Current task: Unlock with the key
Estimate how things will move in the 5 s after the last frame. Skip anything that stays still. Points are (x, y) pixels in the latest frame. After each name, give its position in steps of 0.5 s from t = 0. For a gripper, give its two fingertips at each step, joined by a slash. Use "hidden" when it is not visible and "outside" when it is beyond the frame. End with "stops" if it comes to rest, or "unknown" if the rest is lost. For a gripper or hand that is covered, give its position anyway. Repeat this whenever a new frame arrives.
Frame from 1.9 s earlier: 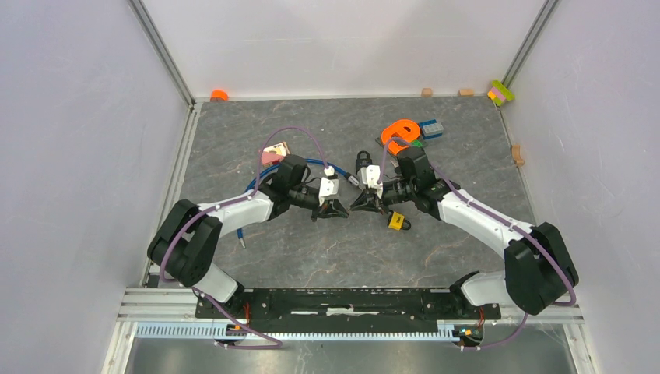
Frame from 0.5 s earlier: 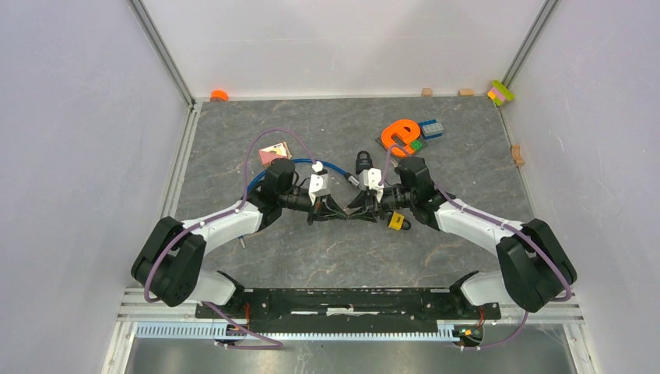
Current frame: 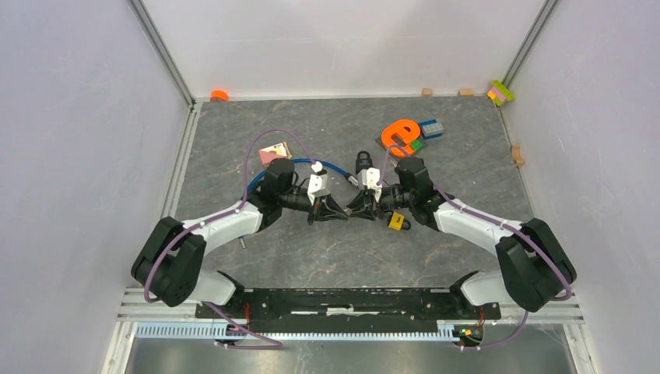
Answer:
small silver key: (348, 212) (348, 212) (350, 207) (352, 201) (353, 198) (352, 198) (351, 201) hidden hidden hidden hidden
robot's left gripper: (348, 217)/(348, 217) (348, 217)/(348, 217) (350, 215)/(350, 215) (356, 206)/(356, 206) (355, 205)/(355, 205) (356, 203)/(356, 203) (355, 207)/(355, 207) (349, 217)/(349, 217) (330, 241)/(330, 241) (327, 243)/(327, 243) (332, 241)/(332, 241)
robot's right gripper: (346, 214)/(346, 208) (345, 212)/(345, 210) (351, 217)/(351, 211) (350, 211)/(351, 199) (348, 205)/(349, 191) (347, 199)/(348, 192) (350, 195)/(350, 194) (356, 206)/(357, 196) (353, 226)/(351, 206) (348, 232)/(345, 212) (340, 245)/(335, 227)

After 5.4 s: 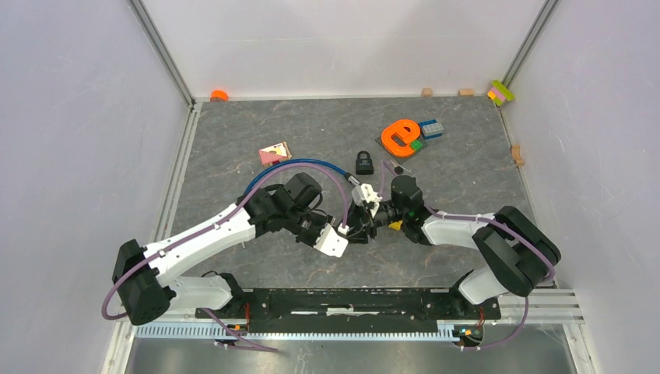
small silver key: hidden hidden hidden hidden (347, 228) (351, 222) (357, 217) (360, 215) (361, 214) (362, 208) (363, 199)
robot's left gripper: (332, 241)/(332, 241) (332, 240)/(332, 240) (333, 237)/(333, 237) (330, 238)/(330, 238) (333, 233)/(333, 233) (337, 230)/(331, 245) (343, 204)/(344, 229) (361, 205)/(361, 218) (362, 209)/(362, 217) (362, 212)/(362, 212) (359, 201)/(359, 201)
robot's right gripper: (336, 242)/(332, 232) (334, 242)/(332, 236) (334, 241)/(333, 239) (335, 241)/(335, 241) (343, 226)/(343, 226) (354, 212)/(354, 212) (358, 211)/(358, 211) (359, 212)/(359, 212) (359, 212)/(359, 212) (360, 212)/(360, 212) (365, 209)/(366, 198)

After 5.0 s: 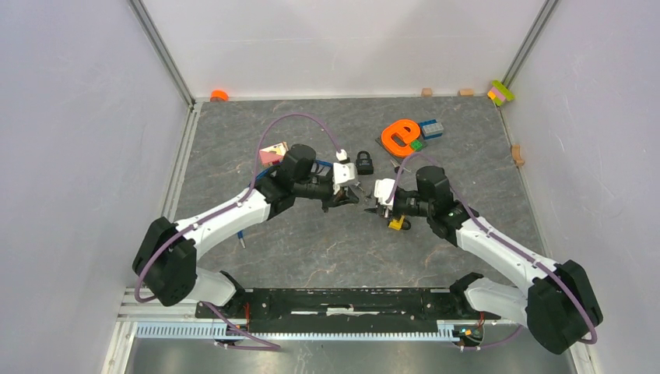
yellow padlock: (398, 221) (398, 221) (398, 221) (398, 221) (398, 221) (398, 221) (398, 221) (397, 222) (394, 214) (384, 196) (375, 211)
small silver key: (363, 199) (364, 203) (361, 205) (358, 206) (356, 208) (356, 208) (355, 205) (354, 201) (355, 199) (358, 199) (352, 207)
robot's left gripper: (359, 200)/(359, 200) (361, 202)/(361, 202) (358, 202)/(358, 202) (356, 205)/(356, 205) (356, 207)/(356, 207) (355, 207)/(355, 207) (357, 206)/(357, 206) (356, 203)/(356, 203) (354, 194)/(354, 194) (357, 199)/(357, 199) (350, 211)/(350, 211)
robot's right gripper: (365, 209)/(366, 197) (365, 210)/(367, 193) (378, 215)/(381, 196) (391, 221)/(395, 202) (393, 223)/(397, 206) (394, 228)/(397, 213) (393, 228)/(395, 215) (393, 228)/(395, 216) (391, 222)/(394, 209) (377, 200)/(378, 184) (371, 222)/(367, 207)

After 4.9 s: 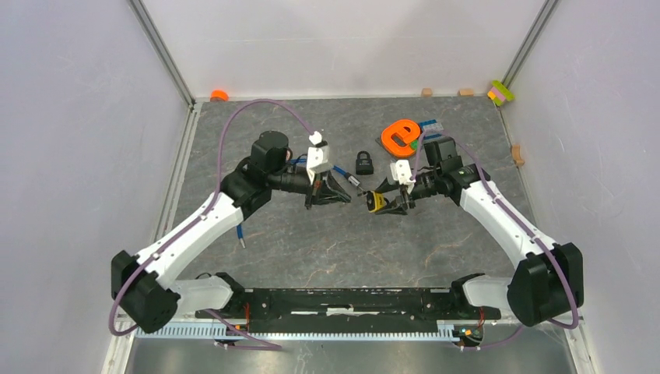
yellow padlock: (378, 202) (367, 233) (367, 235) (371, 245) (372, 247) (371, 248) (367, 246) (371, 231) (377, 211) (380, 205) (382, 199)
small silver key: (353, 199) (349, 229) (352, 229) (353, 240) (357, 245) (359, 246) (354, 247) (351, 231) (349, 211) (355, 203) (362, 196)
robot's left gripper: (351, 199)/(351, 199) (346, 228)/(346, 228) (349, 235)/(349, 235) (351, 241)/(351, 241) (356, 254)/(356, 254) (358, 248)/(358, 248) (358, 247)/(358, 247) (357, 237)/(357, 237) (350, 211)/(350, 211) (358, 195)/(358, 195) (361, 190)/(361, 190)
robot's right gripper: (374, 210)/(371, 195) (367, 242)/(360, 227) (367, 243)/(360, 229) (371, 253)/(363, 239) (372, 255)/(363, 241) (370, 255)/(362, 241) (369, 254)/(361, 241) (368, 242)/(363, 228) (373, 218)/(374, 202) (377, 206)/(381, 191) (377, 205)/(381, 191)

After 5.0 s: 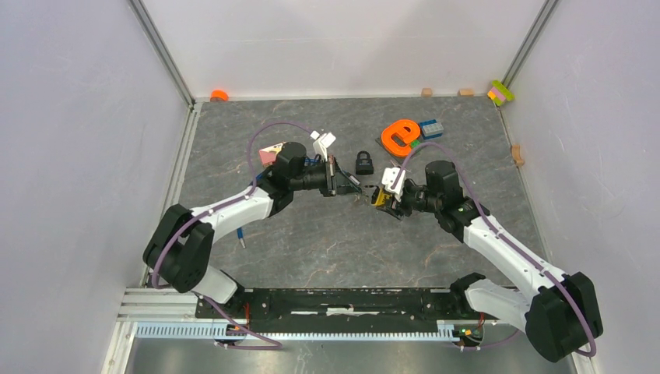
robot's right gripper: (377, 205)/(381, 191) (376, 207)/(380, 192) (376, 208)/(379, 193) (375, 208)/(378, 194) (375, 209)/(378, 194) (375, 210)/(378, 195) (376, 209)/(379, 195) (375, 215)/(376, 200) stops

